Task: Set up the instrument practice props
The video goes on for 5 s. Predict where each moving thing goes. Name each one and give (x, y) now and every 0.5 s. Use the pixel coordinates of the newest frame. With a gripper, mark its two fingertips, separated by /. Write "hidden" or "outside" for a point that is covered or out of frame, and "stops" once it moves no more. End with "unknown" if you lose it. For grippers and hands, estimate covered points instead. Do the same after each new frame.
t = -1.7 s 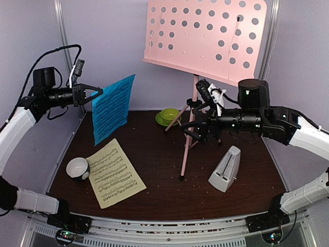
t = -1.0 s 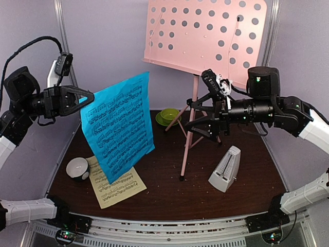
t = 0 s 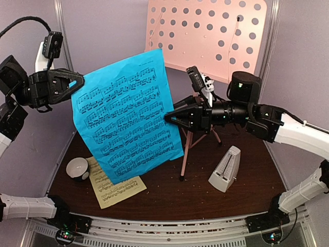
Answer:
blue sheet music: (128, 117) (150, 134) (170, 159) (176, 181) (182, 162) (184, 119) (183, 82) (191, 67) (197, 80) (217, 67) (227, 43)
robot's left gripper: (85, 79)/(85, 79) (102, 82)/(101, 83) (122, 108)/(124, 127) (158, 147)/(155, 169) (159, 155)/(159, 155) (149, 93)/(149, 93) (141, 72)/(141, 72) (137, 62)/(137, 62) (145, 76)/(145, 76) (151, 85)/(151, 80) (118, 68)/(127, 70)
robot's right gripper: (165, 118)/(165, 112) (181, 127)/(181, 127) (193, 161)/(193, 161) (196, 178)/(196, 178) (197, 168)/(199, 152) (216, 130)/(227, 127) (210, 132)/(216, 140) (204, 93)/(199, 105) (223, 82)/(219, 88) (239, 67)/(238, 67) (255, 26)/(255, 26)

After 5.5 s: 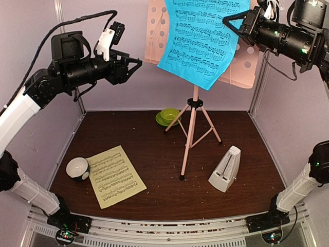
blue sheet music: (202, 36) (197, 29) (193, 24) (190, 22) (186, 24) (183, 26) (178, 28) (176, 32) (174, 32) (171, 31) (171, 29)
robot's left gripper: (130, 57)/(142, 63) (140, 30)/(152, 35) (149, 32)/(156, 34) (153, 33)/(156, 34) (155, 33)/(156, 33) (157, 33)/(157, 33) stops
robot's right gripper: (226, 20)/(226, 20) (228, 9)/(228, 9) (209, 10)/(209, 10) (210, 6)/(210, 6) (209, 7)/(209, 7) (201, 9)/(201, 9) (189, 12)/(190, 12) (183, 13)/(191, 12) (187, 14)/(187, 14) (181, 14)/(181, 14) (180, 13)/(181, 13)

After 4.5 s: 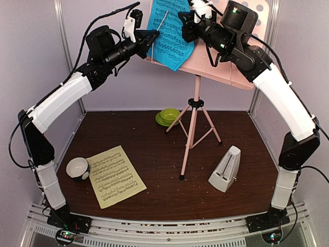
yellow sheet music: (114, 176) (114, 176) (114, 176) (114, 176) (114, 176) (114, 176) (117, 176) (120, 177) (120, 177) (122, 177) (150, 181)
robot's left gripper: (159, 34)/(159, 34) (159, 34)/(159, 34) (157, 33)/(162, 36) (138, 30)/(155, 38) (106, 86)/(124, 87) (102, 160)/(120, 160) (116, 185)/(134, 188) (158, 166)/(175, 168) (109, 161)/(126, 160) (113, 171)/(130, 175) (140, 173)/(157, 177)
robot's right gripper: (181, 14)/(181, 14) (180, 13)/(181, 13) (176, 16)/(185, 10) (179, 12)/outside outside (227, 66)/(248, 57) (226, 106)/(242, 97) (213, 137)/(229, 126) (196, 160)/(212, 143) (188, 167)/(205, 149) (182, 169)/(198, 153)

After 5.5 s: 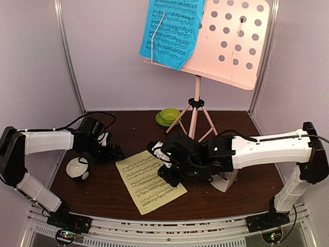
yellow sheet music: (150, 181) (150, 181) (152, 182) (154, 182) (149, 174) (140, 153) (142, 155) (147, 158) (147, 151) (161, 98) (171, 84)
robot's left gripper: (109, 161)/(124, 158) (113, 163)/(127, 158) (123, 161)/(132, 156) (134, 169)/(139, 166) (132, 149)/(132, 149) (124, 139)/(124, 139) (129, 151)/(129, 151) (135, 153)/(135, 153) (135, 134)/(135, 139) (106, 128)/(112, 143) (130, 106)/(134, 121)
robot's right gripper: (159, 175)/(165, 168) (157, 177)/(158, 176) (160, 179)/(160, 179) (159, 179)/(159, 179) (150, 162)/(159, 152) (168, 141)/(179, 120) (165, 143)/(172, 114) (155, 152)/(163, 129) (147, 146)/(147, 146) (187, 89)/(187, 89) (214, 63)/(214, 63)

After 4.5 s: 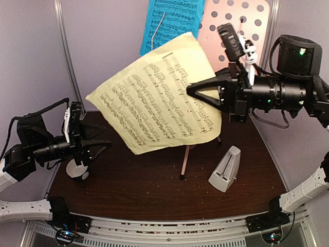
yellow sheet music: (161, 97) (171, 84) (172, 100) (170, 127) (181, 153) (203, 130) (257, 65) (290, 46) (286, 42) (280, 40) (281, 38)
robot's left gripper: (106, 128)/(112, 143) (130, 106)/(134, 121) (141, 104)/(141, 104) (151, 137)/(151, 137) (166, 148)/(166, 148) (166, 120)/(168, 136) (163, 34)/(178, 38) (201, 33)/(218, 36) (224, 54)/(236, 58) (226, 40)/(233, 42) (233, 51)/(238, 53)
robot's right gripper: (187, 89)/(187, 89) (214, 63)/(214, 63) (220, 96)/(221, 90) (213, 127)/(225, 102) (198, 144)/(201, 123) (204, 111)/(204, 111) (290, 42)/(290, 42) (324, 34)/(324, 34) (320, 29)/(320, 29) (308, 24)/(308, 24) (310, 22)/(310, 22)

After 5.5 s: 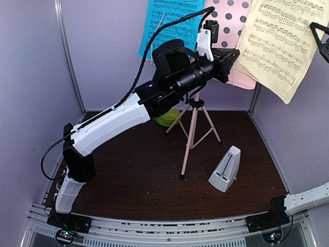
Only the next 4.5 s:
yellow sheet music: (281, 38) (278, 40) (279, 39) (252, 33) (242, 29) (237, 28) (240, 29) (233, 32) (231, 33) (231, 34)
robot's left gripper: (238, 53)/(238, 53) (236, 53)/(236, 53) (237, 54)/(238, 54) (237, 55)/(238, 55) (238, 55)/(238, 55) (238, 55)/(238, 55) (238, 55)/(238, 55) (238, 55)/(238, 55) (233, 50)/(244, 57) (221, 52)/(245, 69)
robot's right gripper: (309, 24)/(309, 24) (306, 28)/(306, 28) (304, 26)/(304, 26) (280, 13)/(280, 13) (269, 8)/(269, 8) (263, 8)/(263, 8) (269, 9)/(269, 9) (256, 13)/(259, 13) (261, 14)/(268, 14) (263, 12)/(280, 15)

